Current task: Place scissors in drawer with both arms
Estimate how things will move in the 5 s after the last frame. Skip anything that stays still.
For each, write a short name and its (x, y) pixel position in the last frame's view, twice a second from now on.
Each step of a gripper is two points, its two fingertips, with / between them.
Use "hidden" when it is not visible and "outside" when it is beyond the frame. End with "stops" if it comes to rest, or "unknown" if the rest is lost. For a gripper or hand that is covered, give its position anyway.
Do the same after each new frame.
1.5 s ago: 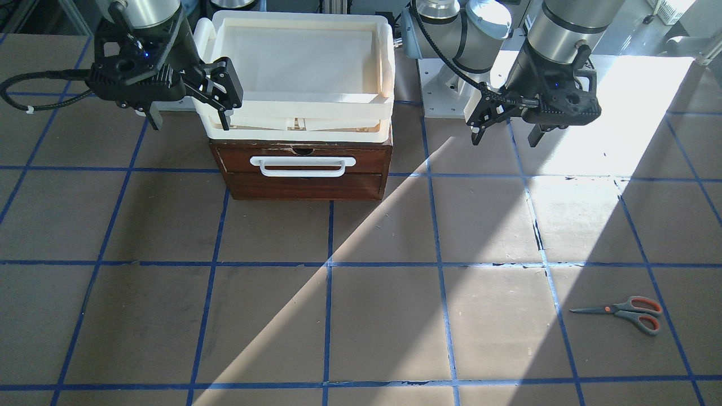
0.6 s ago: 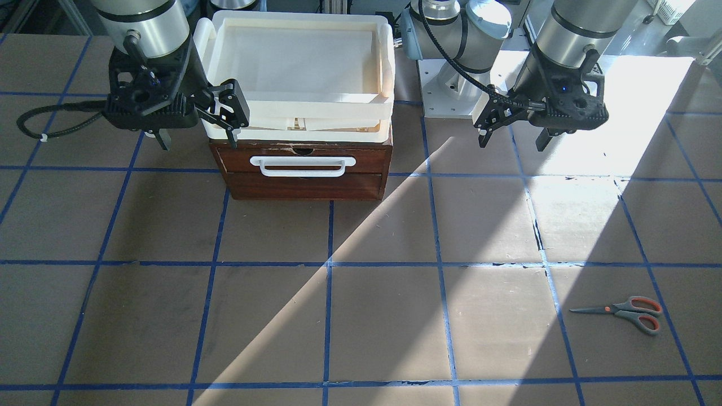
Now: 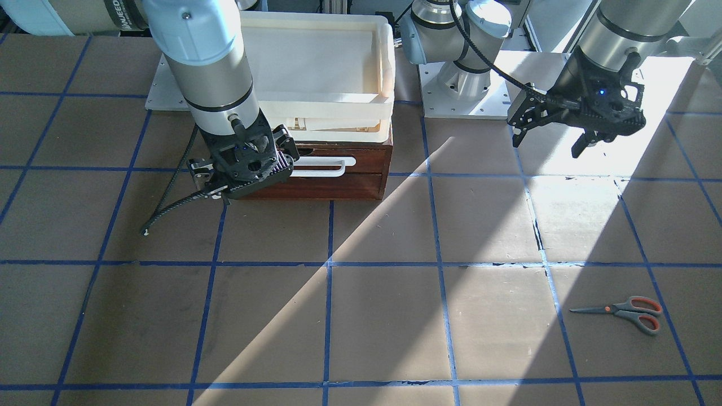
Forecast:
robot's left gripper: (579, 159)/(526, 147) (630, 182)/(580, 158) (653, 225)/(611, 190) (668, 265)/(637, 226) (658, 298)/(633, 258) (645, 320)/(627, 280) (633, 327)/(618, 289) (625, 328)/(612, 292) (622, 328)/(610, 294) (619, 325)/(610, 300) (618, 322)/(612, 306)
robot's right gripper: (285, 178)/(239, 203) (292, 172)/(261, 206) (292, 165)/(277, 207) (298, 169)/(291, 212) (300, 169)/(295, 212) (303, 167)/(299, 209) (304, 171)/(300, 213) (304, 172)/(301, 213) (305, 175)/(302, 216) (306, 179)/(304, 220) (307, 191)/(305, 233)

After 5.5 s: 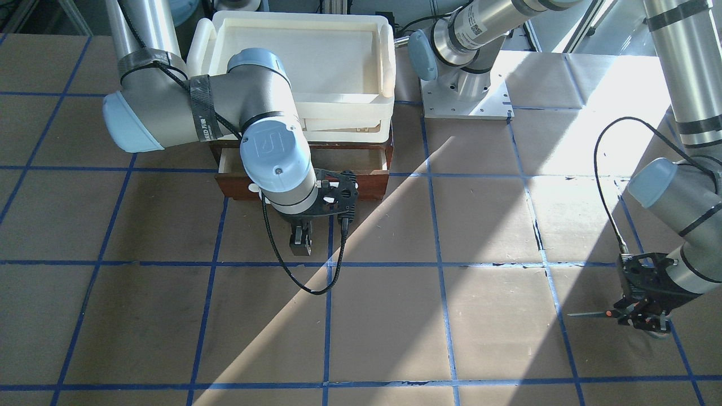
scissors with grey and orange handles: (625, 316) (622, 314) (598, 298) (578, 286) (562, 277) (548, 269) (536, 261) (524, 252) (512, 244) (489, 232) (462, 220)
wooden drawer with white handle: (302, 161) (302, 163) (302, 171) (301, 178) (300, 185) (300, 191) (300, 195) stops
robot's left gripper: (620, 324)/(616, 310) (617, 319)/(613, 305) (592, 307)/(589, 292) (571, 292)/(567, 276) (552, 284)/(549, 268) (541, 275)/(538, 259) (530, 269)/(527, 254) (521, 260)/(518, 244) (509, 252)/(506, 236) (502, 245)/(500, 229) (480, 231)/(477, 216)
robot's right gripper: (309, 198)/(306, 241) (306, 203)/(303, 247) (306, 218)/(303, 262) (307, 227)/(304, 272) (304, 239)/(300, 285) (304, 250)/(300, 296) (304, 256)/(301, 303) (305, 260)/(301, 308) (306, 259)/(301, 306) (301, 247)/(294, 296) (288, 220)/(274, 270)

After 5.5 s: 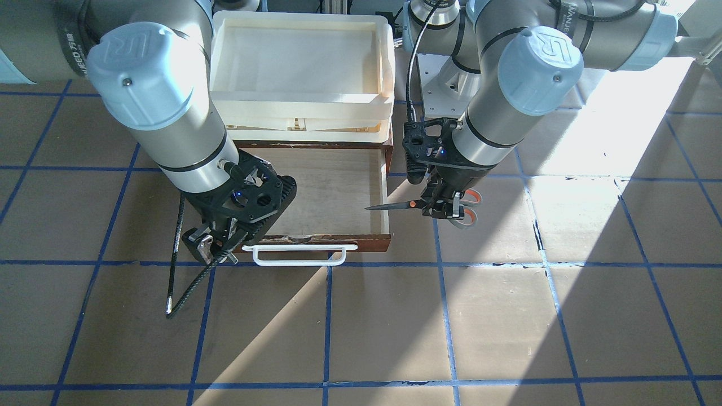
scissors with grey and orange handles: (434, 206) (397, 197) (359, 188) (340, 189) (338, 199) (336, 206) stops
robot's left gripper: (427, 214)/(426, 199) (381, 199)/(379, 184) (343, 185)/(343, 171) (327, 195)/(327, 181) (325, 199)/(326, 185) (326, 202)/(325, 182) (330, 198)/(322, 169) (356, 196)/(331, 169) (446, 199)/(393, 177) (535, 203)/(481, 194) (559, 188)/(507, 186)
robot's right gripper: (270, 213)/(233, 258) (242, 214)/(183, 241) (217, 201)/(155, 211) (214, 198)/(154, 205) (214, 197)/(154, 205) (214, 197)/(154, 204) (209, 194)/(148, 196) stops

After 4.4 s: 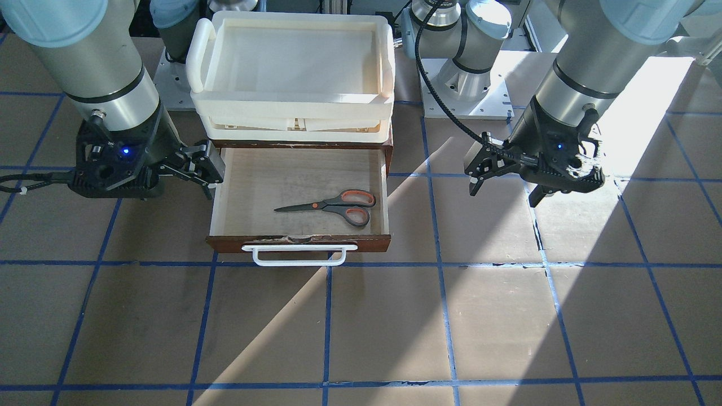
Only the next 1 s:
robot's left gripper: (525, 204)/(471, 193) (560, 191)/(508, 188) (548, 184)/(496, 182)

